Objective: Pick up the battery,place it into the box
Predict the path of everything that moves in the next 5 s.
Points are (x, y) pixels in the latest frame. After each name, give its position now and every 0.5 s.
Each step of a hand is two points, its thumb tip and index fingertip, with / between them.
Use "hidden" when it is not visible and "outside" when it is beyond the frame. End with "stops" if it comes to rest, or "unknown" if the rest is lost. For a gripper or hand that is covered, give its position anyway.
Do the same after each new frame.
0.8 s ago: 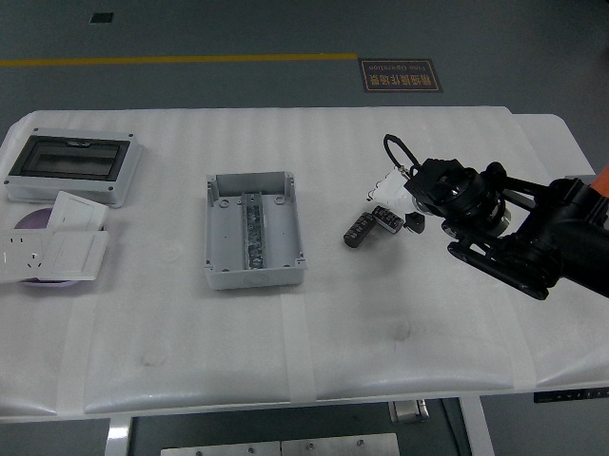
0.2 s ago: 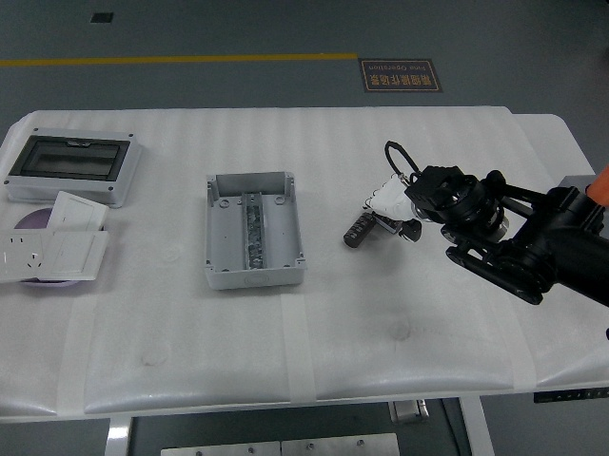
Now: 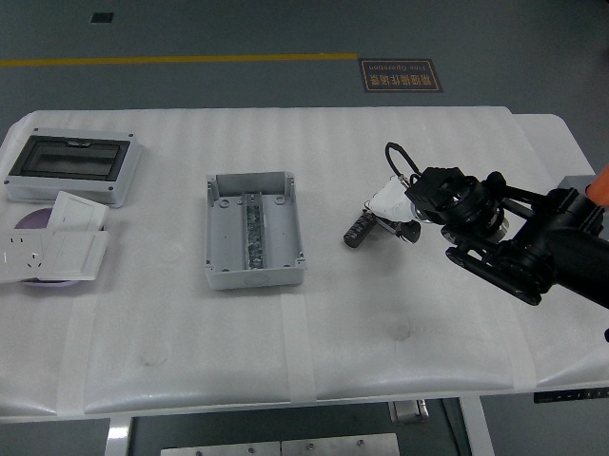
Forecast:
black cylindrical battery with grey stripe: (386, 220) (384, 216) (329, 180) (236, 181) (251, 238) (254, 252) stops
white and black robot hand: (397, 234)/(365, 210) (394, 227)/(368, 206) (336, 196)/(311, 166) (239, 202)/(219, 162) (255, 248)/(237, 191) (304, 226)/(302, 164) (354, 227)/(360, 170) (359, 237)/(366, 189) (357, 239)/(365, 187) (350, 243)/(363, 192) (344, 249)/(362, 201)

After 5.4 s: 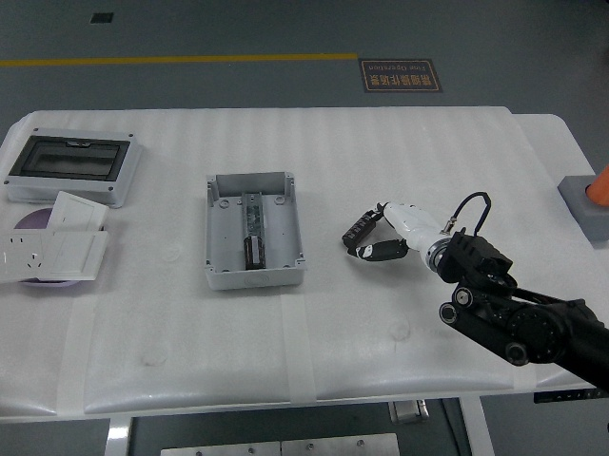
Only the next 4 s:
black cylindrical battery: (360, 229) (355, 223) (326, 217) (283, 233) (278, 253) stops
white and black robot hand: (348, 251)/(371, 212) (344, 242)/(365, 204) (316, 237)/(334, 196) (278, 250)/(287, 195) (304, 222)/(315, 156) (391, 130)/(425, 75) (544, 76)/(573, 51) (601, 110)/(606, 80) (585, 97)/(597, 66)

